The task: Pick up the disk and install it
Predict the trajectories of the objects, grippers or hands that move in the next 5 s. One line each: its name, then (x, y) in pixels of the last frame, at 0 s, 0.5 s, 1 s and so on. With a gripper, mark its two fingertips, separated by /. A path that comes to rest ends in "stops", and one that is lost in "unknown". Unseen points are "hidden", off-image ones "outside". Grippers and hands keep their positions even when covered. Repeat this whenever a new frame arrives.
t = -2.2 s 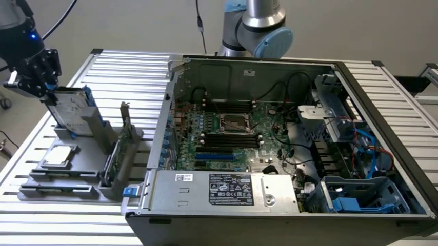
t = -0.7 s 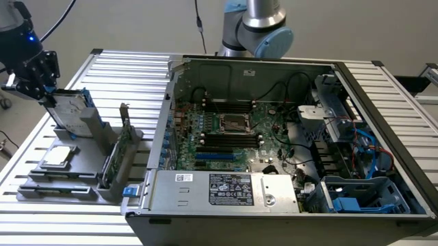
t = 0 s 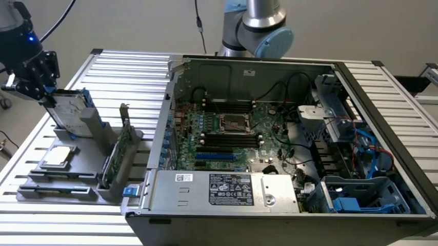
hard disk in blue caddy: (73, 114) (73, 114) (73, 114) (73, 114) (73, 114) (73, 113) (70, 109) (67, 104) (63, 98) (61, 89) (57, 81)
gripper: (59, 102)/(53, 109) (59, 102)/(53, 109) (59, 102)/(53, 109) (59, 102)/(54, 109) (59, 102)/(53, 109) (58, 101)/(53, 108) (56, 97)/(50, 104) (53, 91)/(47, 98) (49, 84)/(43, 91) (44, 75)/(38, 82) (39, 66)/(33, 73)

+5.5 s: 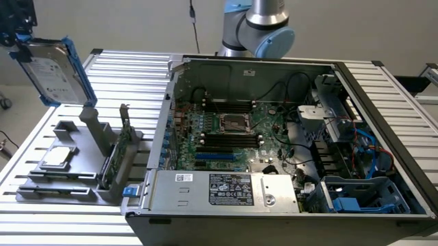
hard disk in blue caddy: (54, 73) (60, 68) (66, 62) (74, 57) (92, 53) (108, 51) (120, 51) (133, 53) (146, 54) (159, 57) (173, 60)
gripper: (37, 57)/(30, 64) (41, 52)/(34, 59) (48, 45)/(41, 52) (56, 39)/(49, 46) (76, 34)/(70, 41) (91, 32)/(85, 39) (103, 32)/(98, 40) (116, 34)/(112, 41) (130, 36)/(125, 44) (143, 38)/(140, 46) (157, 41)/(154, 49)

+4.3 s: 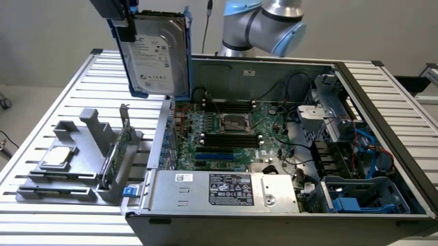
hard disk in blue caddy: (154, 55) (167, 59) (181, 62) (194, 65) (209, 69) (224, 74) (240, 78) (255, 83) (273, 88) (291, 92) (307, 98)
gripper: (138, 37)/(134, 45) (152, 40)/(148, 48) (165, 43)/(163, 51) (178, 47)/(175, 56) (191, 51)/(189, 60) (205, 55)/(204, 65) (220, 59)/(219, 69) (235, 63)/(236, 74) (252, 67)/(253, 78) (269, 72)/(271, 83) (286, 77)/(289, 89)

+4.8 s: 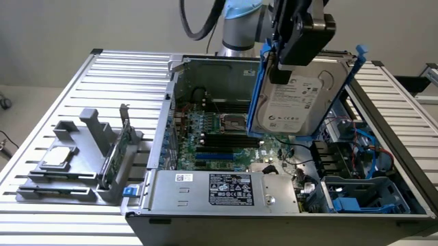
hard disk in blue caddy: (301, 95) (315, 102) (330, 110) (344, 117) (358, 124) (371, 129) (384, 133) (388, 137) (391, 140) (394, 143) (396, 145)
gripper: (279, 75)/(282, 87) (296, 80)/(300, 92) (311, 86)/(315, 99) (325, 93)/(330, 107) (340, 101)/(347, 115) (358, 107)/(366, 122) (373, 109)/(382, 124) (386, 115)/(396, 131) (392, 123)/(402, 139) stops

